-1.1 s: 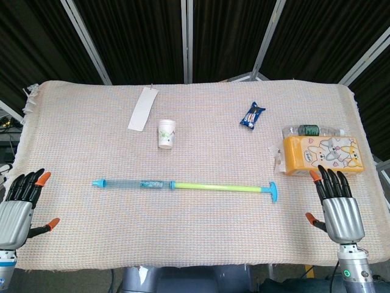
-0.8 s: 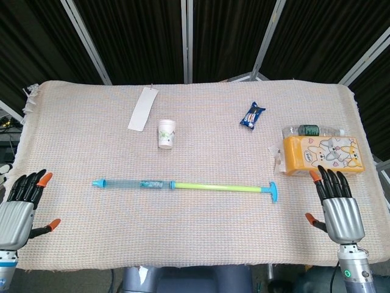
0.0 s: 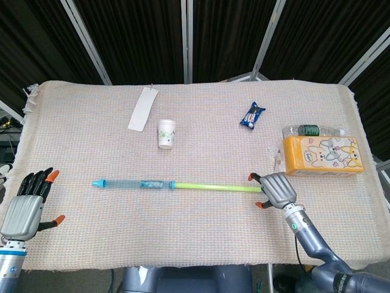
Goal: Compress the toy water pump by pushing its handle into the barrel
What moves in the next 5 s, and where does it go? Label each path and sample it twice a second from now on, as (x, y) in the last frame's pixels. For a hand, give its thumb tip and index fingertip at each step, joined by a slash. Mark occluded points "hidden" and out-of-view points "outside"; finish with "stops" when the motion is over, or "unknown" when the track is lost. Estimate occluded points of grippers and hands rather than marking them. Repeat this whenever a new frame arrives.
left hand: (64, 216)/(58, 171) (64, 216)/(58, 170) (64, 215)/(59, 171) (71, 210)/(69, 171) (92, 200)/(94, 172) (116, 194)/(119, 176) (119, 192)/(122, 180) (122, 188)/(125, 177) (140, 187)/(143, 176) (153, 188)/(156, 177) (151, 190)/(155, 162)
right hand: (257, 203)/(249, 179) (254, 196)/(252, 183) (257, 194)/(255, 185) (258, 194)/(256, 186) (259, 195)/(257, 187) (260, 193)/(259, 186) (260, 193)/(259, 185) (256, 192)/(254, 184) (239, 187)/(237, 180) (225, 187)/(224, 179) (227, 190)/(220, 165)

